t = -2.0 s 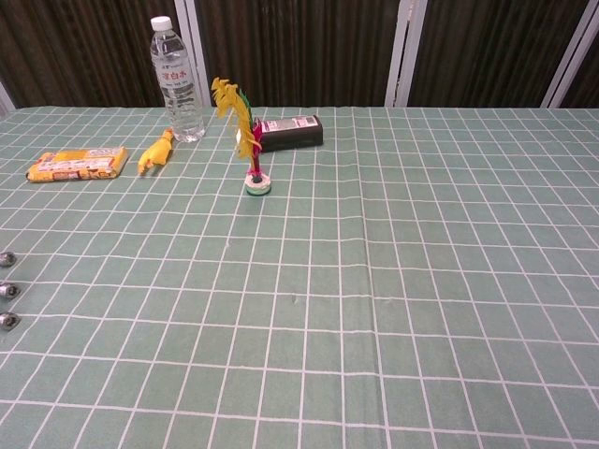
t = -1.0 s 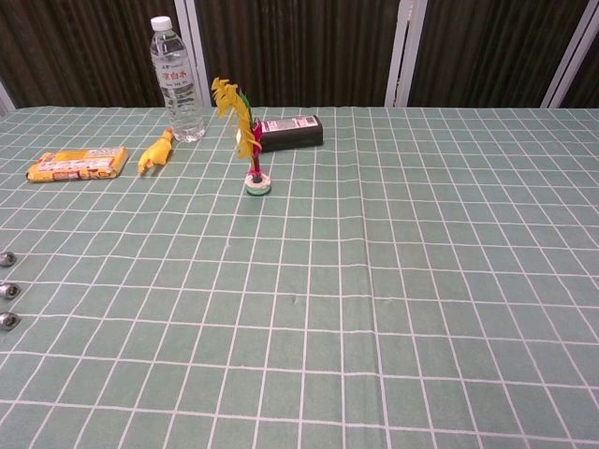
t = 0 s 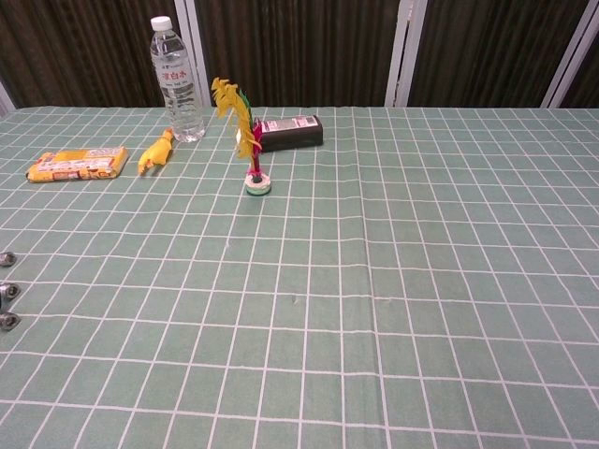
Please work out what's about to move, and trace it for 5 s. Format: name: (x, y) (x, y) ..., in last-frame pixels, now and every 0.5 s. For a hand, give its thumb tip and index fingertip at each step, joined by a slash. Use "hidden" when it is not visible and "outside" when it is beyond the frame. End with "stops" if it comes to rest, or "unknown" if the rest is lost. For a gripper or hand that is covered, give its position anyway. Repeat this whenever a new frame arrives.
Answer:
black hand: outside outside outside outside outside outside outside (0, 271)/(20, 247) (0, 281)/(11, 259) (0, 295)/(7, 278) (0, 297)/(3, 283)

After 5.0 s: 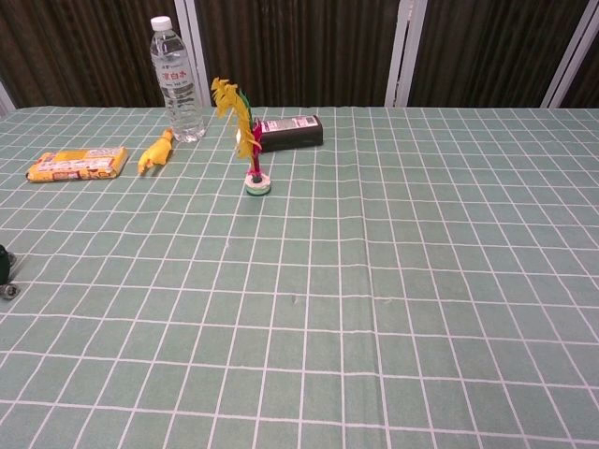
silver metal bolt: (5, 291) (1, 279) hidden hidden hidden hidden hidden hidden hidden hidden hidden
black hand: (0, 297)/(3, 283) outside outside outside outside outside outside outside (0, 254)/(12, 232) (0, 263)/(0, 244) (0, 263)/(0, 244)

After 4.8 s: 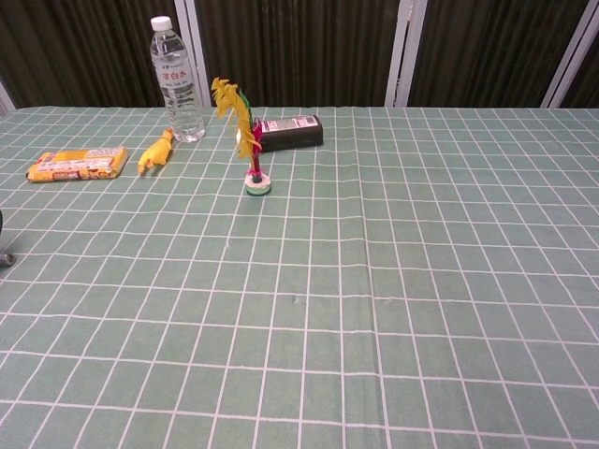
silver metal bolt: (4, 259) (4, 259) (4, 259) (4, 259) (4, 259) (4, 255) (7, 250) (9, 245) (10, 242) stops
black hand: (0, 263)/(0, 243) (0, 263)/(0, 246) outside outside outside outside outside outside (0, 241)/(0, 223) (0, 241)/(1, 227) (0, 239)/(5, 225)

